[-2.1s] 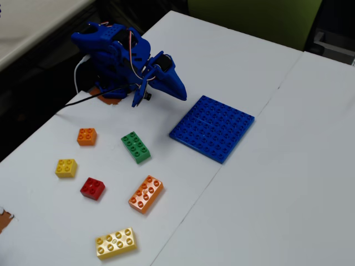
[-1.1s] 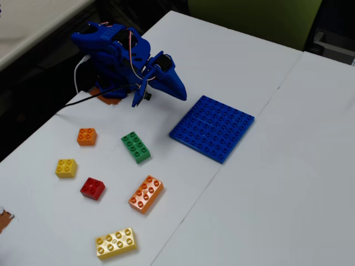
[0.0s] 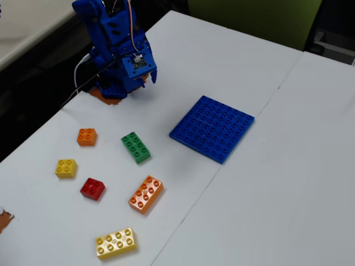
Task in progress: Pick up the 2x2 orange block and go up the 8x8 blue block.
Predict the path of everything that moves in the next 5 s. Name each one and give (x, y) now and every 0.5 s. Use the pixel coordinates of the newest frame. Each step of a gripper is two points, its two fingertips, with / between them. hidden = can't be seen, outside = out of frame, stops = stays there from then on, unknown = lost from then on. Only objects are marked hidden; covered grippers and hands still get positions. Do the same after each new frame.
2x2 orange block: (87, 137) (87, 137) (87, 137) (87, 137) (87, 137) (87, 137) (84, 137) (89, 137) (106, 118) (123, 99) (147, 85)
blue robot gripper: (144, 87)/(154, 83) (105, 103)/(119, 100) (78, 122)/(96, 120) (71, 132)/(94, 130) (71, 136)/(99, 133) (75, 138)/(101, 135) (76, 139)/(94, 138) (81, 139)/(100, 137) (99, 122)/(115, 117) (116, 105)/(131, 96) (140, 94)/(153, 81)

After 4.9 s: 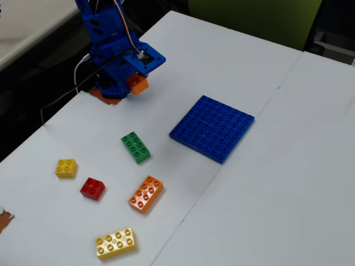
2x2 orange block: (137, 84) (187, 93) (210, 100) (214, 100) (211, 100) (212, 102) stops
blue robot gripper: (130, 92)/(144, 79) (181, 101)/(192, 88) (204, 109)/(215, 95) (207, 108)/(218, 95) (204, 109)/(216, 95) (205, 111)/(217, 97) stops

